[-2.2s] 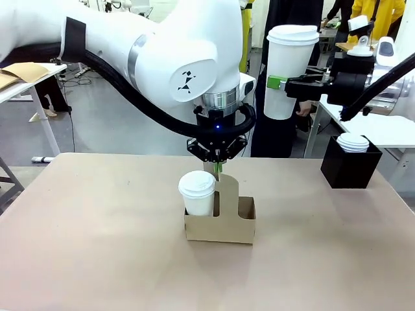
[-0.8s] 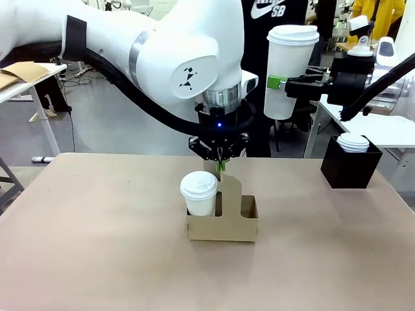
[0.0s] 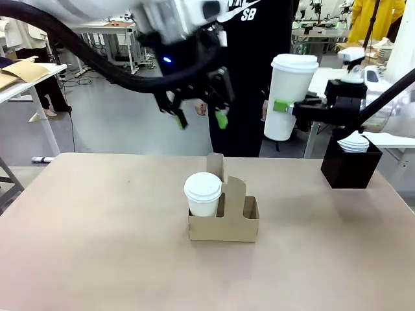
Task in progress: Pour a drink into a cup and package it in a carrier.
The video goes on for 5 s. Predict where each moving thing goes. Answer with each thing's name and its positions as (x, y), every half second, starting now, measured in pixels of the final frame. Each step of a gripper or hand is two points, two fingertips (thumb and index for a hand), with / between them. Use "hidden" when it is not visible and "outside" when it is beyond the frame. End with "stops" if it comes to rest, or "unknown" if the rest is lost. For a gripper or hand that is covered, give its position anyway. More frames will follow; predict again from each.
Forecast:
white lidded paper cup: (287, 97) (276, 121) (269, 133) (261, 149) (254, 165) (249, 182) (249, 194) (249, 199) (249, 201) stops
hand on the left: (205, 113)/(201, 115) (208, 122)/(204, 124) (209, 131)/(205, 133) (197, 140)/(193, 142) (185, 149)/(181, 152) (182, 155)/(178, 157) (193, 155)/(188, 157) (200, 155)/(195, 157) stops
hand on the right: (263, 119)/(266, 121) outside (280, 128)/(284, 132) (272, 134)/(277, 138) (264, 140)/(269, 143) (263, 148)/(268, 151) (272, 155)/(277, 158) (278, 155)/(283, 158) (276, 155)/(281, 158) (273, 155)/(279, 157) (272, 156)/(277, 158)
robot's left gripper: (223, 127)/(189, 128) (167, 122)/(144, 113) (157, 124)/(135, 116) (127, 134)/(109, 125) (128, 140)/(112, 130) stops
robot's right gripper: (263, 96)/(264, 102) (252, 119)/(256, 128) (246, 129)/(252, 140) (230, 149)/(240, 162) (223, 167)/(235, 179) (226, 180)/(239, 192) (225, 197)/(240, 209) (225, 199)/(243, 214) (230, 194)/(250, 211) (251, 183)/(269, 202) (295, 167)/(297, 184)

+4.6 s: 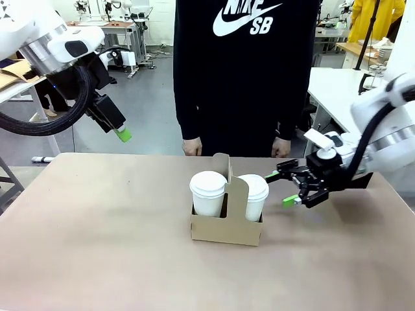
brown cardboard cup carrier: (228, 210) (228, 210) (228, 210) (228, 210) (228, 210) (230, 191) (234, 159) (248, 126) (283, 104) (323, 86) (372, 83)
white lidded paper cup: (209, 201) (209, 201) (209, 201) (209, 201) (209, 201) (214, 183) (222, 153) (241, 123) (281, 99) (333, 83) (387, 82)
white lidded paper cup: (250, 204) (250, 204) (250, 204) (250, 204) (250, 204) (248, 184) (244, 150) (250, 117) (281, 95) (315, 78) (362, 79)
hand on the left: (199, 155)/(194, 157) (199, 155)/(193, 157) (198, 155)/(193, 157) (210, 143)/(205, 148) (225, 138)/(219, 145) (231, 130)/(231, 135) (235, 113)/(243, 115) (250, 95)/(265, 95) (290, 71)/(300, 72) (329, 55)/(336, 57) (385, 56)/(392, 57)
hand on the right: (273, 155)/(278, 157) (272, 156)/(277, 158) (270, 156)/(275, 159) (270, 156)/(275, 159) (273, 157)/(278, 159) (273, 151)/(278, 154) (268, 142)/(272, 144) outside outside outside outside
robot's right gripper: (258, 181)/(274, 200) (303, 166)/(302, 181) (309, 162)/(303, 175) stops

